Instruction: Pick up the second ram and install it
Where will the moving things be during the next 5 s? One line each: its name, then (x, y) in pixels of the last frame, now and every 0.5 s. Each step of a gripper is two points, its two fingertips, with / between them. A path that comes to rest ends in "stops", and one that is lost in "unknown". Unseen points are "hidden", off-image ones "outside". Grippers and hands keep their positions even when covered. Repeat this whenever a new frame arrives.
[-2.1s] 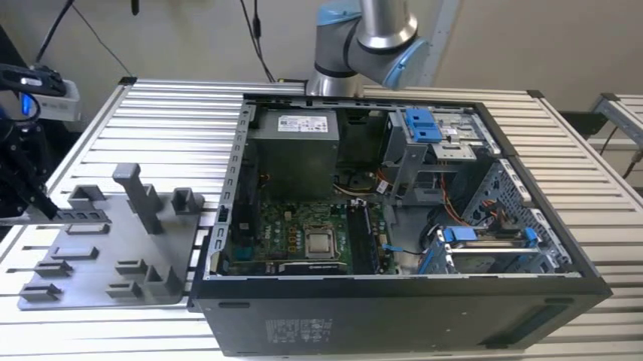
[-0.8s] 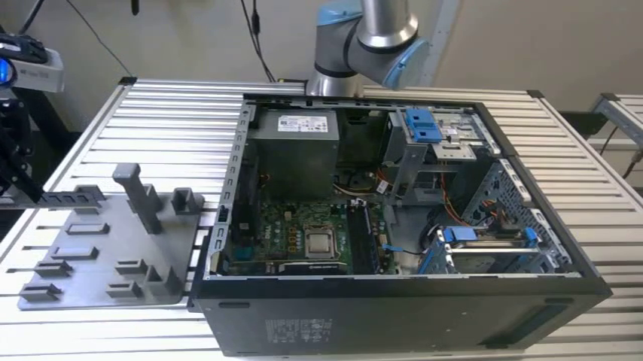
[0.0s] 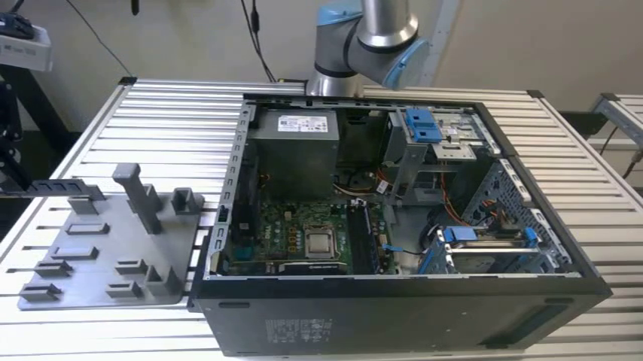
dark RAM stick with white label: (21, 189) (14, 180) (6, 172) (1, 164) (0, 160) (0, 160) (0, 160) (2, 160) (13, 159) (27, 159) (41, 159)
gripper: (24, 185)/(23, 188) (17, 177)/(15, 180) (10, 168)/(8, 171) (3, 160)/(1, 163) (1, 158)/outside (0, 157)/outside (0, 157)/outside (5, 157)/(3, 160) (18, 157)/(16, 160) (32, 157)/(30, 160) (47, 157)/(45, 159)

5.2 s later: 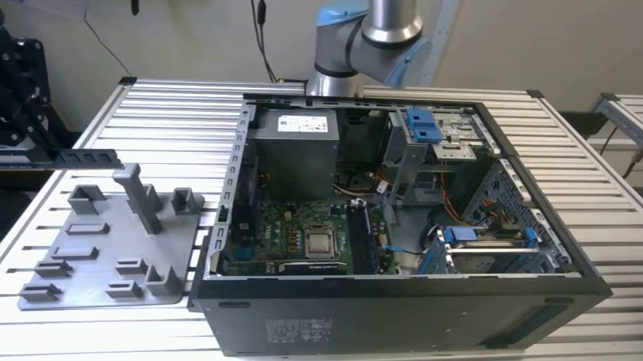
dark RAM stick with white label: (47, 159) (62, 159) (76, 159) (91, 159) (107, 159) (123, 159) (141, 159) (160, 159) (181, 160) (202, 160) (223, 160)
gripper: (53, 157)/(51, 159) (69, 157)/(67, 159) (82, 157)/(81, 159) (97, 156)/(95, 159) (112, 156)/(111, 159) (129, 156)/(128, 159) (146, 156)/(145, 159) (164, 156)/(163, 159) (185, 156)/(184, 159) (206, 156)/(205, 158) (227, 156)/(227, 158)

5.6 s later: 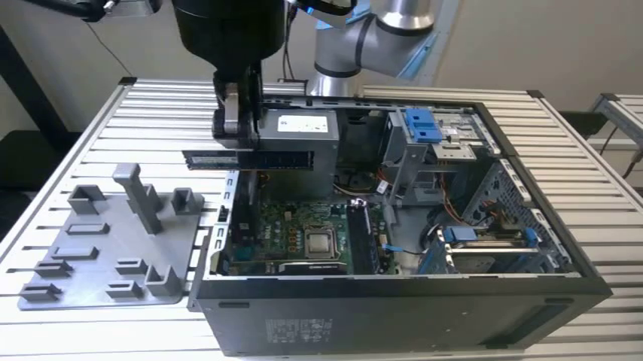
dark RAM stick with white label: (248, 160) (269, 160) (286, 160) (310, 160) (332, 160) (354, 160) (373, 160) (388, 160) (392, 160) (396, 160) (401, 159)
gripper: (253, 156)/(253, 158) (274, 155)/(274, 158) (295, 155)/(295, 158) (316, 155)/(317, 158) (337, 155)/(337, 157) (356, 155)/(357, 157) (375, 155)/(375, 157) (391, 155)/(392, 157) (401, 154)/(402, 157) stops

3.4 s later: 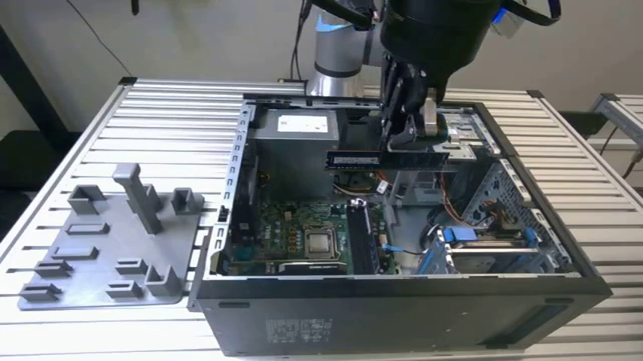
dark RAM stick with white label: (387, 160) (391, 160) (396, 160) (400, 160) (399, 154) (397, 147) (395, 140) (393, 135) (392, 130) (390, 125) (390, 123)
gripper: (388, 155)/(389, 157) (400, 154)/(401, 157) (401, 154)/(402, 157) (401, 153)/(402, 156) (399, 147)/(399, 150) (396, 140)/(397, 143) (394, 134)/(395, 136) (392, 129)/(392, 131) (391, 124)/(391, 126) (390, 121)/(390, 123) (388, 117)/(389, 118)

